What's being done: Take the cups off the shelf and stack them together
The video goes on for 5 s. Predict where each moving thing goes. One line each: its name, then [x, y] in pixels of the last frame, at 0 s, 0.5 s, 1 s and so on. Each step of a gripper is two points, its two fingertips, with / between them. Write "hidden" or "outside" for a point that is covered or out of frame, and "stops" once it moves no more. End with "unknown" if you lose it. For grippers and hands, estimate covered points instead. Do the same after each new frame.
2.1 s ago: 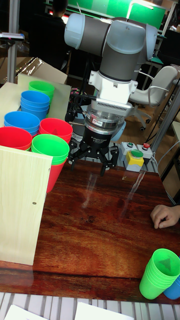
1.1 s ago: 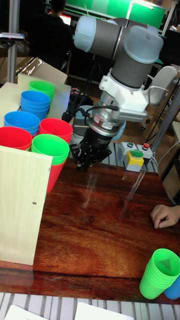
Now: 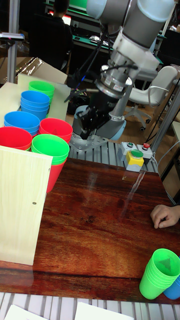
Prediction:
black two-finger gripper: [83, 139]/[85, 138] [85, 137]/[88, 136] [92, 139]/[95, 138] [87, 137]/[89, 136] [78, 122]/[80, 121] [67, 104]/[69, 102] [53, 91]/[56, 89] [41, 82]/[45, 79] [37, 87]/[42, 83] [35, 92]/[40, 87] [36, 96]/[41, 90]

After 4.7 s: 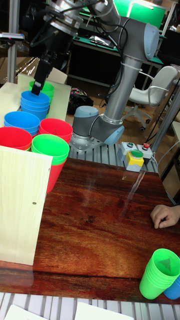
stack of blue cups: [33, 113] [33, 113] [36, 111] [39, 109] [63, 110] [87, 112] [93, 126] [88, 141] [89, 150] [93, 154] [97, 159]
stack of green cups: [40, 102] [40, 102] [42, 101] [45, 101] [71, 104] [98, 107] [106, 122] [105, 139] [107, 149] [110, 152] [114, 157]
black two-finger gripper: [35, 94]/[40, 89] [36, 98]/[42, 91] [39, 97]/[43, 92] [41, 94]/[44, 91] [66, 95]/[69, 92] [91, 95]/[94, 93] [99, 112]/[102, 109] [97, 131]/[101, 129] [97, 142]/[102, 140] [101, 146]/[106, 144] [105, 152]/[110, 150]

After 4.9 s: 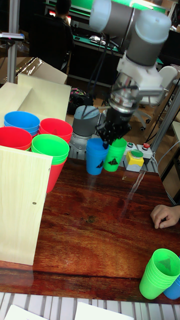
stack of blue cups: [97, 156] [95, 171] [94, 181] [93, 187] [92, 190] stops
stack of green cups: [114, 154] [112, 168] [111, 178] [109, 183] [108, 186] stops
black two-finger gripper: [105, 148]/[110, 146] [103, 164]/[108, 162] [102, 175]/[107, 173] [101, 180]/[105, 178] [99, 184]/[105, 181] [100, 180]/[108, 177] [105, 170]/[112, 168] [105, 156]/[112, 154] [103, 138]/[107, 137] [100, 123]/[104, 123] [100, 123]/[103, 123]

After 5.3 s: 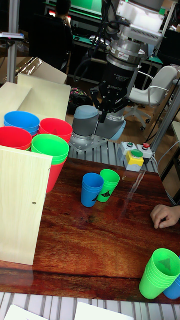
black two-finger gripper: [100, 122]/[103, 123] [96, 120]/[98, 121] [90, 116]/[94, 117] [71, 104]/[83, 106] [65, 101]/[75, 103] [63, 101]/[66, 102] [58, 99]/[61, 100] [57, 98]/[59, 99] [57, 98]/[59, 99] [50, 94]/[59, 97] [43, 91]/[59, 96]

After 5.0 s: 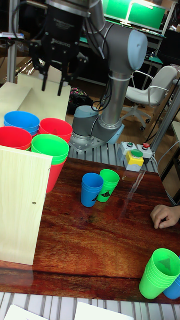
stack of blue and red cups: [21, 137] [21, 137] [21, 137] [21, 137] [21, 137] [21, 137] [22, 136] [23, 135] [26, 132] [37, 123] [59, 118]
stack of red cups: [54, 143] [54, 143] [54, 143] [54, 143] [54, 143] [54, 143] [55, 142] [55, 141] [58, 138] [69, 128] [88, 121]
black two-finger gripper: [43, 91]/[59, 96] [33, 98]/[50, 103] [31, 105]/[50, 109] [30, 112]/[50, 116] [29, 117]/[49, 121] [28, 122]/[47, 126] [32, 123]/[46, 126] [35, 123]/[45, 125] [40, 122]/[46, 123] [51, 112]/[57, 113] [72, 106]/[77, 106]

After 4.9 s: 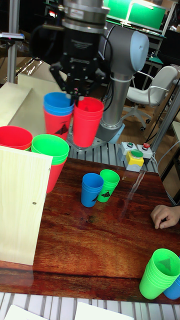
stack of blue and red cups: [58, 118] [60, 116] [57, 115] [51, 114] [50, 114] [66, 121] [82, 128] [90, 133] [92, 136] [95, 142] [97, 151]
stack of red cups: [88, 122] [87, 120] [83, 118] [75, 115] [72, 114] [87, 120] [102, 126] [109, 130] [111, 132] [112, 138] [115, 147]
black two-finger gripper: [71, 106]/[76, 107] [73, 106]/[78, 106] [70, 105]/[76, 104] [64, 104]/[71, 102] [63, 105]/[70, 102] [78, 112]/[85, 109] [93, 118]/[99, 115] [100, 123]/[107, 120] [102, 125]/[109, 122] [104, 132]/[111, 129] [106, 142]/[113, 138]

